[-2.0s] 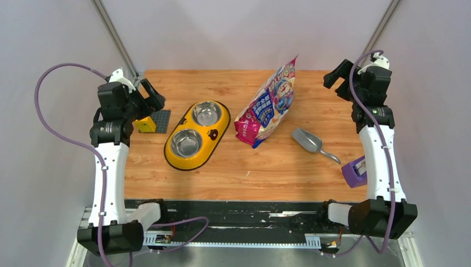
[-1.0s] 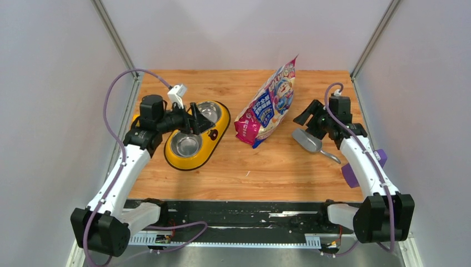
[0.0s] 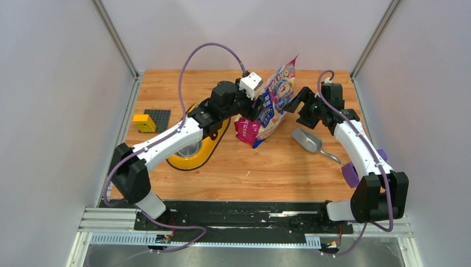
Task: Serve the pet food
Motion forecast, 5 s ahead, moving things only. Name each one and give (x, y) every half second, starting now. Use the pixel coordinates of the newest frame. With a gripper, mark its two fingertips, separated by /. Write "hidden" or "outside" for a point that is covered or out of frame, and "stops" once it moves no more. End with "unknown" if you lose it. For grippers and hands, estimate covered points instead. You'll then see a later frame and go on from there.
colorful pet food bag: (267, 108) (267, 108) (263, 112) (255, 119) (249, 119) stops
robot's left gripper: (253, 97)/(265, 108) (260, 99)/(260, 99) (254, 104)/(254, 104) (246, 116)/(246, 116) (240, 115)/(250, 120) (239, 87)/(252, 92) (244, 97)/(252, 99) (246, 97)/(253, 99) (245, 97)/(252, 98) (244, 97)/(251, 98) (246, 97)/(255, 98)
robot's right gripper: (283, 108)/(296, 120) (284, 109)/(296, 120) (281, 111)/(294, 122) (269, 117)/(279, 126) (267, 109)/(277, 118) (267, 92)/(273, 98) (258, 88)/(263, 94) (256, 88)/(260, 93) (255, 90)/(258, 94) (255, 92)/(258, 96) (250, 92)/(255, 97)

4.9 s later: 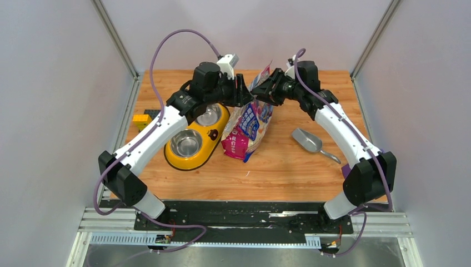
robot's left gripper: (246, 97)/(254, 98) (245, 93)/(254, 94) (246, 91)/(252, 92) (249, 92)/(250, 92) (250, 93)/(250, 93) (251, 94)/(251, 94) (249, 95)/(249, 95) (248, 95)/(248, 95) (250, 93)/(253, 94) (252, 94)/(252, 94) (243, 89)/(243, 89)
robot's right gripper: (251, 92)/(255, 97) (249, 92)/(255, 98) (250, 93)/(252, 95) (250, 93)/(251, 93) (254, 93)/(254, 94) (258, 92)/(258, 92) (262, 87)/(263, 88) (269, 78)/(270, 79) (259, 86)/(267, 90) (257, 93)/(259, 94) (270, 92)/(270, 92)

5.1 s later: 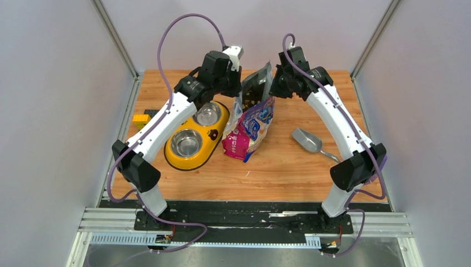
colorful pet food bag: (250, 116) (250, 116) (250, 116) (250, 116) (250, 116) (253, 114) (260, 111) stops
robot's left gripper: (241, 88)/(241, 88) (237, 86)/(237, 86) (231, 74)/(242, 77) (210, 98)/(222, 98) (213, 141)/(219, 141) (226, 148)/(229, 148) (241, 147)/(242, 147) (227, 129)/(228, 129) (214, 116)/(224, 117) (208, 117)/(221, 118) (207, 117)/(220, 118)
robot's right gripper: (271, 92)/(272, 93) (276, 89)/(277, 89) (270, 78)/(286, 84) (266, 84)/(281, 91) (269, 89)/(283, 96) (275, 89)/(289, 97) (288, 89)/(301, 98) (304, 120)/(316, 130) (296, 125)/(310, 135) (301, 132)/(316, 136) (301, 137)/(311, 139)

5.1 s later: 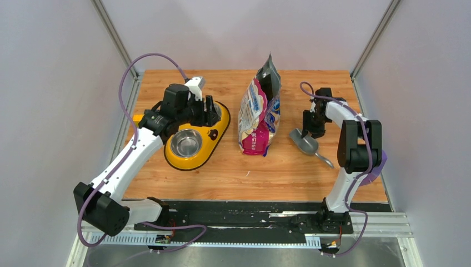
grey metal scoop: (308, 145) (297, 142) (301, 116) (307, 77) (283, 64) (274, 60) (265, 62) (263, 63) (262, 63) (260, 63) (244, 59)
robot's left gripper: (207, 117)/(220, 118) (206, 114)/(220, 116) (200, 103)/(220, 105) (208, 90)/(226, 95) (226, 75)/(241, 84) (232, 70)/(244, 75) (241, 72)/(248, 74) (241, 74)/(247, 74) (242, 73)/(246, 74) (241, 74)/(243, 74) (225, 68)/(227, 68)
robot's right gripper: (302, 137)/(310, 138) (303, 137)/(303, 137) (311, 110)/(311, 110) (324, 74)/(325, 75) (291, 68)/(291, 69) (283, 63)/(284, 64) (273, 67)/(273, 68) (272, 67)/(272, 68) (270, 68)/(270, 69) (269, 65)/(270, 72) (283, 55)/(294, 69)

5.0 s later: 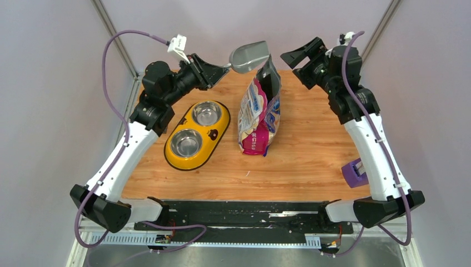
colorful pet food bag: (260, 111) (260, 111) (260, 110) (264, 109) (275, 107) (275, 108) (275, 109) (275, 109) (275, 109) (280, 108) (298, 106)
grey metal scoop: (244, 59) (237, 63) (235, 69) (238, 72) (243, 74) (246, 74) (249, 74) (248, 75) (249, 73) (248, 75) (247, 77)
robot's left gripper: (225, 69)/(228, 68) (215, 72)/(218, 71) (216, 76)/(220, 75) (217, 78)/(220, 78) (222, 79)/(225, 79) (227, 78)/(230, 78) stops
robot's right gripper: (283, 56)/(294, 69) (276, 77)/(289, 84) (272, 84)/(280, 87) (283, 87)/(284, 87) (310, 77)/(311, 77) (301, 76)/(302, 76) (277, 81)/(278, 81) (282, 72)/(295, 74) (292, 79)/(313, 84) (305, 94)/(306, 94) (338, 87)/(339, 87)

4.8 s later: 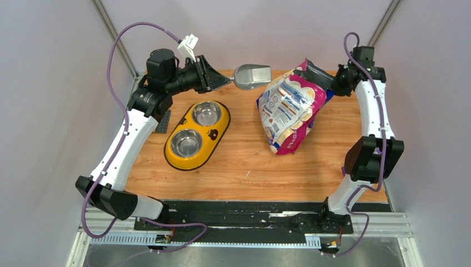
colorful pet food bag: (294, 106) (304, 105) (284, 118) (272, 125) (272, 124) (272, 124) (272, 124) (272, 123) (274, 123) (277, 121) (279, 120)
grey metal scoop: (247, 77) (247, 77) (236, 75) (217, 95) (222, 106) (234, 111) (247, 113) hidden hidden hidden (242, 102)
robot's left gripper: (227, 80)/(230, 80) (227, 81)/(230, 80) (216, 80)/(220, 80) (200, 101)/(203, 101) (203, 115)/(207, 115) (219, 112)/(222, 111) (233, 117)/(236, 115) (245, 114)/(247, 112) (248, 107)/(249, 105) (231, 105)/(232, 103) (222, 106)/(223, 104)
robot's right gripper: (329, 92)/(330, 92) (330, 80)/(331, 81) (283, 91)/(283, 91) (258, 106)/(258, 106) (258, 105)/(259, 105) (260, 102)/(260, 102) (261, 102)/(262, 102) (263, 103)/(264, 103) (270, 100)/(271, 100) (275, 96)/(276, 97) (276, 97)/(276, 97)

